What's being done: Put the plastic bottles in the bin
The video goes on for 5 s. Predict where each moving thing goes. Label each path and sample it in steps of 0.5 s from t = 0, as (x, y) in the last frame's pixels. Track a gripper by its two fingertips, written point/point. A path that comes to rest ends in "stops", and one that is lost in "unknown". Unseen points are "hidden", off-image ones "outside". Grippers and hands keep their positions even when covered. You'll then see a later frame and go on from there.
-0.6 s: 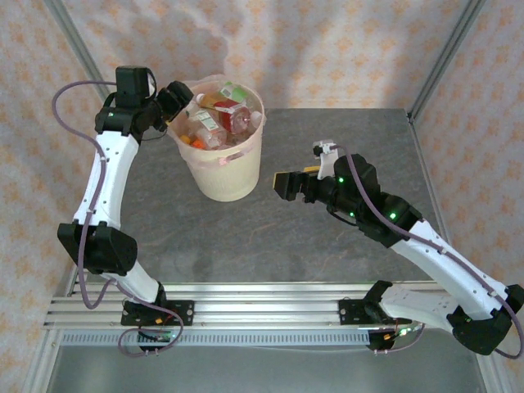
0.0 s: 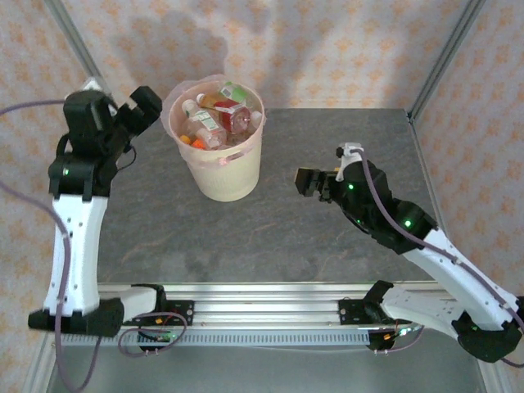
robot's left gripper: (124, 119)/(150, 95) (115, 184)/(142, 163) (132, 189)/(162, 178) (143, 185)/(174, 180) (149, 184)/(179, 180) (152, 186)/(181, 182) (164, 183)/(193, 183) (160, 182)/(189, 180) stops
robot's right gripper: (302, 170)/(334, 170) (335, 184)/(369, 188) (346, 191)/(380, 194) (355, 187)/(386, 193) (354, 180)/(384, 186) (354, 182)/(383, 188) (357, 182)/(386, 189) (363, 183)/(390, 191) (355, 181)/(381, 188) (355, 181)/(380, 186) (354, 176)/(380, 183)

